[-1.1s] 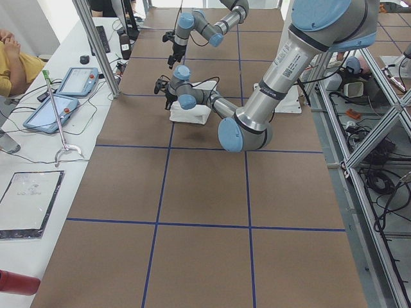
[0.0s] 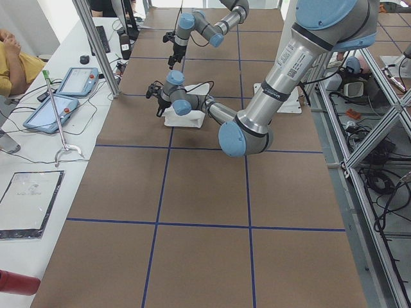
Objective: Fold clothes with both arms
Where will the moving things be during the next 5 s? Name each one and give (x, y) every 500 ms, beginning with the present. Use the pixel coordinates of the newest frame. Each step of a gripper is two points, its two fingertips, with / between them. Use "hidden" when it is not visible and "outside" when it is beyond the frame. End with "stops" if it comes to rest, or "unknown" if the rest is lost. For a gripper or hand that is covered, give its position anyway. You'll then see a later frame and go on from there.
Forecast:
robot's left gripper: (159, 116)/(159, 116) (158, 121)/(158, 120) (158, 122)/(159, 120) (155, 123)/(162, 113) (160, 127)/(171, 117) (158, 151)/(171, 139) (160, 194)/(171, 178) (176, 211)/(186, 191) (182, 221)/(190, 199) (187, 225)/(194, 202) (191, 226)/(198, 204)
robot's right gripper: (172, 70)/(179, 64) (172, 70)/(179, 64) (172, 70)/(180, 64) (172, 67)/(178, 60) (174, 49)/(177, 41) (187, 24)/(186, 17) (207, 11)/(207, 5) (214, 7)/(214, 1) stops

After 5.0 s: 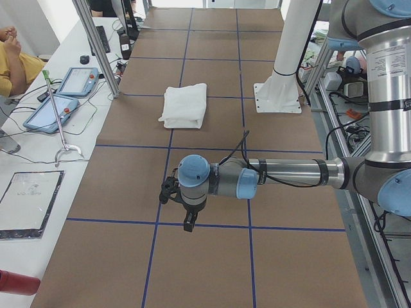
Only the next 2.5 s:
robot's left gripper: (191, 226)/(198, 204) (191, 227)/(198, 204) (190, 227)/(198, 204) (190, 227)/(198, 204) (197, 227)/(204, 204) (200, 229)/(207, 206)

